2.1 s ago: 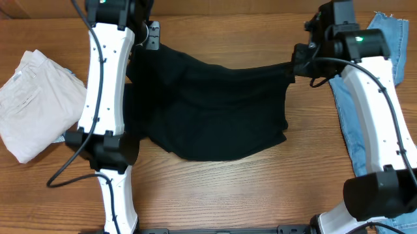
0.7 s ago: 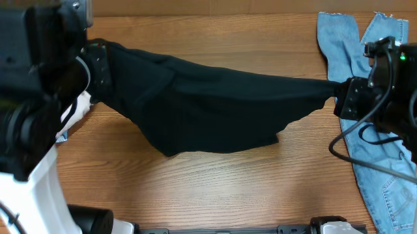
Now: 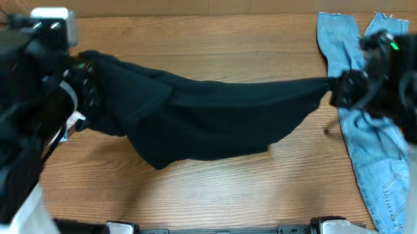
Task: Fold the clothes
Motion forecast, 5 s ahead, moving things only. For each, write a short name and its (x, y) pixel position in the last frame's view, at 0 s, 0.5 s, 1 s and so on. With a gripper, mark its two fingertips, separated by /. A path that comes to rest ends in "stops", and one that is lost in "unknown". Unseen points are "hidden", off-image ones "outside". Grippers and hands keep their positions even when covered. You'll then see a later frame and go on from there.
black T-shirt: (194, 110) (203, 71) (182, 28) (188, 38) (203, 60) (217, 83) (221, 90) stops
robot's left gripper: (91, 58)/(92, 58) outside outside (141, 55)/(141, 55) (165, 114)/(165, 114) (152, 148)/(152, 148) (141, 135)/(147, 135) (135, 105)/(142, 104) (147, 87)/(148, 87) (154, 93)/(155, 93) (152, 91)/(152, 91)
robot's right gripper: (332, 82)/(332, 82) (299, 22)/(299, 22) (339, 0)/(339, 1) (313, 73)/(313, 73) (317, 112)/(317, 112) (323, 130)/(323, 130) (330, 129)/(330, 129) (330, 129)/(330, 129) (329, 127)/(329, 127) (328, 126)/(329, 126) (325, 126)/(332, 127)

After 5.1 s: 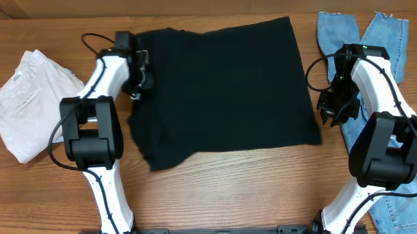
black T-shirt: (220, 92) (208, 91) (208, 91) (208, 91) (207, 91) (207, 91) (207, 91) (207, 91) (207, 90) (206, 92) (205, 94)
robot's left gripper: (147, 88)/(148, 88) (124, 68)/(127, 67) (147, 88)/(148, 88) (163, 91)/(164, 91) (139, 131)/(141, 131) (144, 168)/(158, 166) (140, 171)/(154, 167) (145, 160)/(151, 158) (149, 158)/(149, 158) (141, 160)/(152, 158) (130, 156)/(149, 152)
robot's right gripper: (325, 126)/(331, 127) (325, 126)/(331, 127) (317, 119)/(322, 121) (324, 101)/(330, 103) (319, 113)/(325, 115) (289, 125)/(297, 127) (288, 122)/(297, 124) (289, 123)/(300, 125) (290, 123)/(300, 124) (292, 123)/(304, 125) (293, 122)/(306, 124)

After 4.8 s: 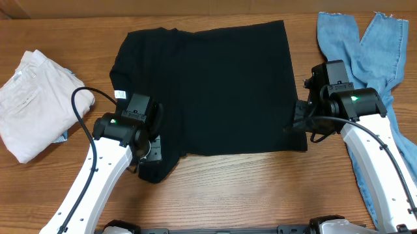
black T-shirt: (205, 94) (205, 94) (204, 95) (204, 95) (204, 95) (204, 95) (204, 95) (204, 96) (205, 101) stops
robot's left gripper: (137, 157)/(150, 155) (130, 165)/(149, 159) (127, 179)/(146, 168) (144, 166)/(144, 166) (142, 153)/(142, 153) (138, 158)/(138, 158) (138, 159)/(138, 159) (138, 160)/(138, 160) (132, 157)/(133, 157) (111, 145)/(111, 145) (123, 122)/(123, 122)
robot's right gripper: (293, 123)/(305, 124) (292, 123)/(307, 125) (292, 125)/(308, 127) (292, 125)/(308, 128) (289, 133)/(305, 137) (301, 140)/(316, 146) (298, 147)/(310, 153) (303, 150)/(303, 150) (314, 135)/(315, 135) (328, 123)/(328, 123) (307, 110)/(307, 110)

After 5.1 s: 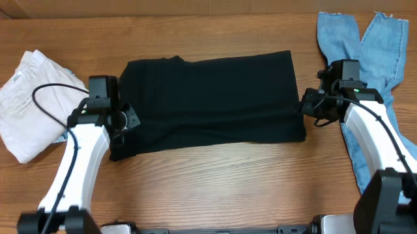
robot's left gripper: (126, 121)/(126, 121) (124, 122)/(134, 117) (133, 112)/(133, 112) (145, 130)/(147, 129) (138, 119)/(142, 117) (128, 121)/(134, 119) (111, 91)/(128, 84) (106, 61)/(129, 52) (119, 64)/(138, 57) (133, 71)/(134, 71) (132, 66)/(132, 66)
robot's right gripper: (304, 108)/(304, 108) (292, 104)/(302, 106) (287, 112)/(294, 113) (282, 119)/(288, 120) (282, 121)/(289, 123) (284, 133)/(289, 134) (279, 143)/(285, 144) (281, 101)/(309, 106) (282, 107)/(308, 112) (282, 101)/(307, 106) (283, 68)/(307, 71)

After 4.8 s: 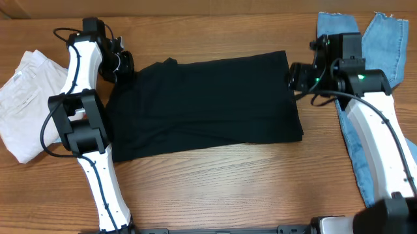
black T-shirt: (203, 105) (203, 105) (203, 105) (203, 105) (203, 107) (204, 114) (205, 121) (206, 125) (207, 127) (207, 128) (204, 128)
robot's left gripper: (134, 74)/(134, 74) (132, 64)/(132, 64) (136, 66)/(136, 66) (135, 67)/(136, 67) (132, 71)/(132, 71) (127, 78)/(127, 78) (128, 95)/(128, 95) (132, 117)/(132, 117) (128, 128)/(133, 127) (122, 115)/(129, 113) (112, 106)/(125, 102)
robot's right gripper: (286, 77)/(308, 79) (274, 63)/(298, 64) (273, 58)/(291, 58) (276, 58)/(277, 58) (295, 58)/(295, 58) (304, 79)/(304, 79) (310, 96)/(310, 96) (306, 109)/(306, 109) (299, 122)/(311, 124) (291, 123)/(305, 126) (291, 130)/(292, 130)

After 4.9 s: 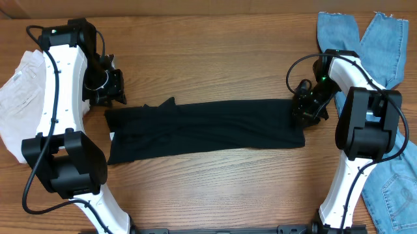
black T-shirt: (204, 128) (202, 126) (220, 116) (201, 123) (201, 123) (201, 123) (203, 123) (185, 118) (153, 111) (133, 106) (146, 110)
robot's left gripper: (112, 106)/(125, 102) (113, 105)/(124, 102) (113, 105)/(124, 102) (113, 105)/(124, 102) (113, 105)/(124, 102) (116, 109)/(129, 105) (139, 138)/(156, 132) (150, 140)/(151, 140) (107, 115)/(107, 115) (100, 90)/(101, 90) (137, 96)/(138, 96)
robot's right gripper: (291, 129)/(296, 130) (292, 120)/(293, 120) (302, 94)/(303, 94) (238, 105)/(241, 104) (225, 112)/(234, 108) (233, 106)/(244, 102) (254, 98)/(267, 95) (254, 99)/(267, 96) (258, 99)/(271, 97) (263, 99)/(276, 97) (263, 101)/(276, 99)

